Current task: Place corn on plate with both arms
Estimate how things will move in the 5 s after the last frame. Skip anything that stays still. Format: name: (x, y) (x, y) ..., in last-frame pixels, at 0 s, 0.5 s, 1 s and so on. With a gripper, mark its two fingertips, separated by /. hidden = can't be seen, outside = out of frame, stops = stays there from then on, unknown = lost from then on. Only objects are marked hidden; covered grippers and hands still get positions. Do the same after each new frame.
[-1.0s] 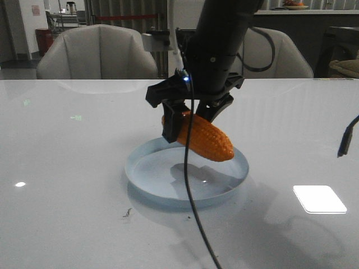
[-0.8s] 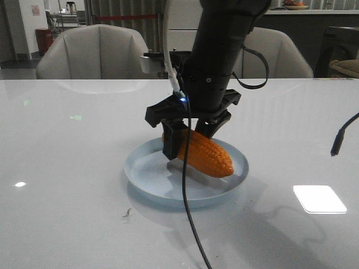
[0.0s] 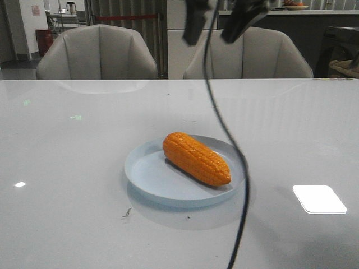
robot's right gripper: (196, 37)/(227, 37) outside outside outside outside outside outside outside outside outside outside

